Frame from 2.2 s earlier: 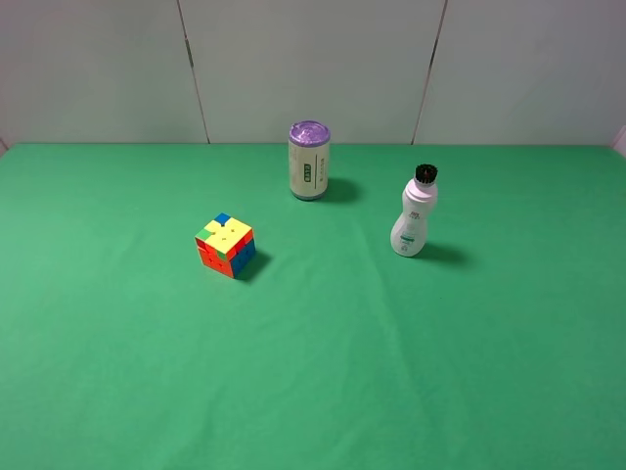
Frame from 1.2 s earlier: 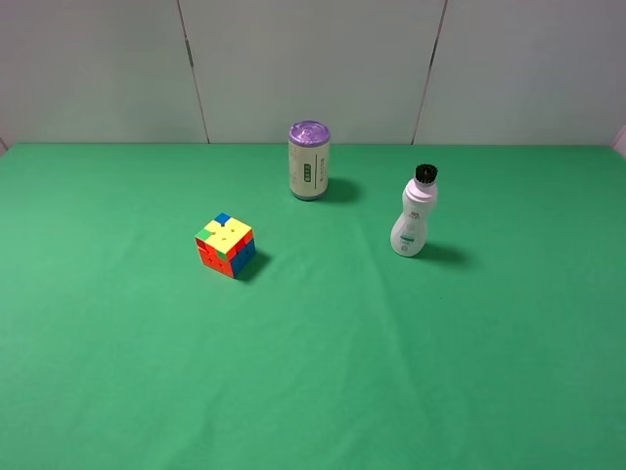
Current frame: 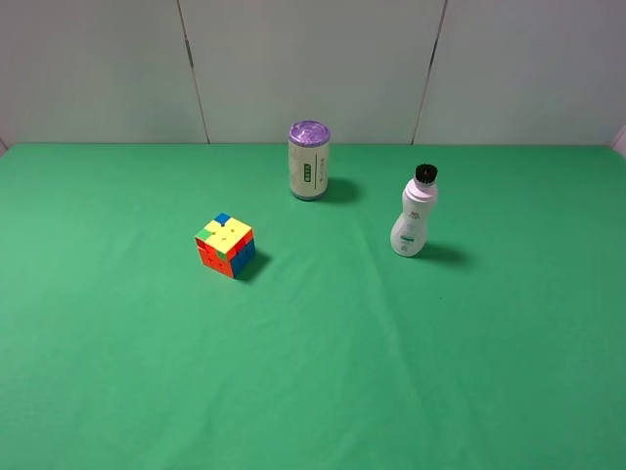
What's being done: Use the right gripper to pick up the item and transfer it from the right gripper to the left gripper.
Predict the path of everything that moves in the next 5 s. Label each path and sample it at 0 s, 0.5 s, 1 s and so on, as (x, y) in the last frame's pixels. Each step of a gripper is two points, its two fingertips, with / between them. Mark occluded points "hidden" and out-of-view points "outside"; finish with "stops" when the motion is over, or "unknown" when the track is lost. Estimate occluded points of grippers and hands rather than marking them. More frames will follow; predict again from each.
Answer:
white bottle with black brush cap: (415, 211) (415, 211) (415, 211) (415, 211) (415, 211) (415, 212) (417, 212) (419, 212) (420, 191) (427, 169) (399, 174)
right gripper: outside (460, 149)/(550, 145) (405, 150)/(484, 143) (393, 177)/(465, 167) (391, 204)/(458, 192) (390, 215)/(452, 205) (397, 216)/(444, 208) (405, 216)/(436, 211) (403, 193)/(435, 190) (410, 162)/(440, 169) (385, 163)/(409, 176)

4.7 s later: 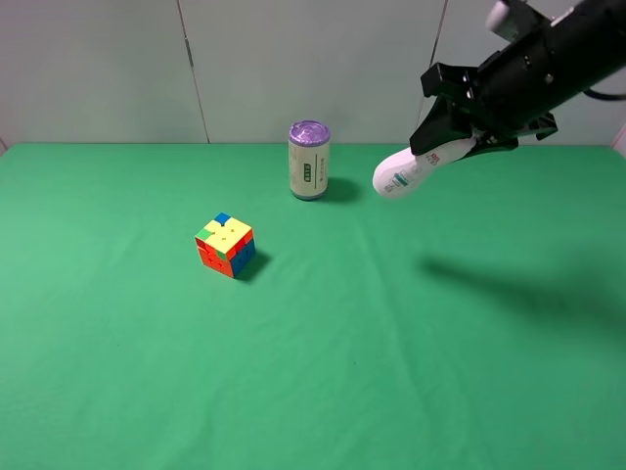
white bottle with black brush cap: (429, 161) (394, 172) (379, 164) (369, 159) (366, 159) (365, 162) stops
right gripper: (413, 151)/(442, 162) (380, 159)/(403, 173) (366, 149)/(387, 165) (357, 143)/(376, 161) (355, 143)/(374, 161) (354, 146)/(373, 164) stops
left gripper: outside outside outside outside outside outside (128, 121)/(154, 198) (183, 97)/(180, 183) (264, 126)/(243, 219) (311, 128)/(307, 220) (341, 130)/(338, 218)

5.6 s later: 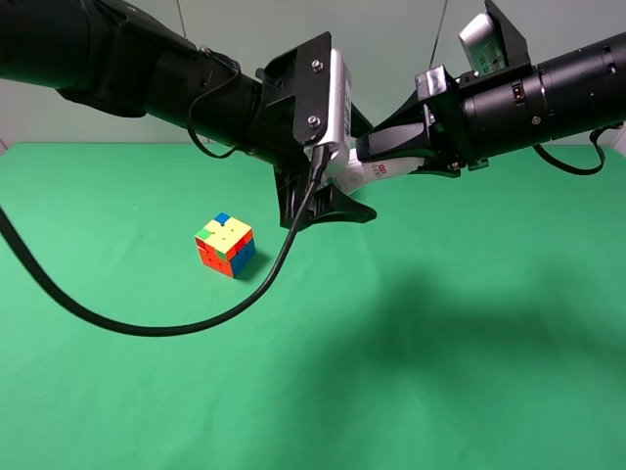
white bottle with black brush cap: (370, 165) (370, 166) (371, 164) (372, 164) (369, 161) (367, 156) (364, 152) stops
right gripper: (357, 152)/(377, 167) (357, 153)/(377, 168) (358, 150)/(378, 165) (359, 150)/(378, 165) (369, 128)/(400, 147) (381, 101)/(427, 124) (393, 74)/(454, 101) (465, 81)/(544, 90) outside outside outside
left gripper: (377, 132)/(376, 214) (387, 137)/(388, 220) (381, 155)/(386, 196) (383, 156)/(388, 197) (379, 152)/(384, 194) (373, 148)/(379, 191) (367, 143)/(375, 187) stops

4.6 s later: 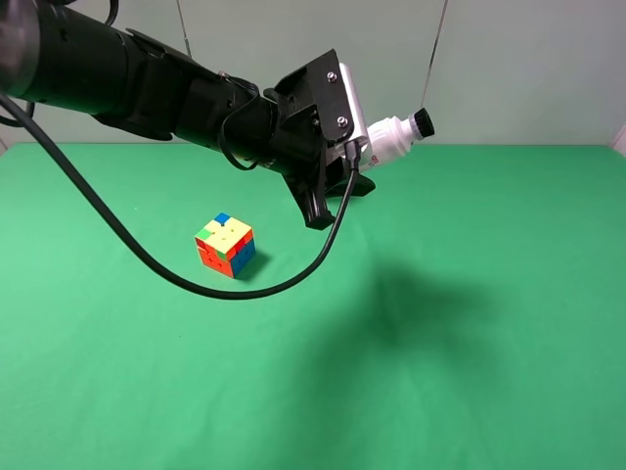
white bottle with black brush cap: (364, 151) (364, 151) (364, 151) (364, 151) (364, 151) (364, 151) (362, 147) (345, 128) (280, 112) (192, 130) (148, 156)
left gripper: (367, 142)/(375, 186) (367, 142)/(375, 186) (367, 142)/(375, 186) (367, 142)/(375, 186) (367, 142)/(375, 186) (367, 142)/(375, 186) (364, 138)/(373, 183) (341, 121)/(358, 166) (269, 110)/(299, 145) (186, 126)/(215, 151) (143, 155)/(173, 172)

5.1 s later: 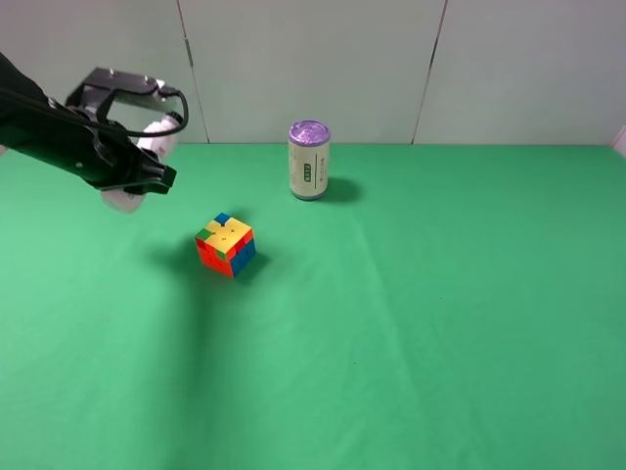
white bottle with black brush cap: (143, 161) (148, 194) (150, 205) (147, 209) (144, 213) stops
left gripper: (138, 161)/(168, 175) (145, 193)/(174, 207) (145, 204)/(174, 217) (117, 168)/(163, 187) (90, 133)/(153, 157) (43, 117)/(113, 145) (0, 122)/(67, 153) outside outside outside outside

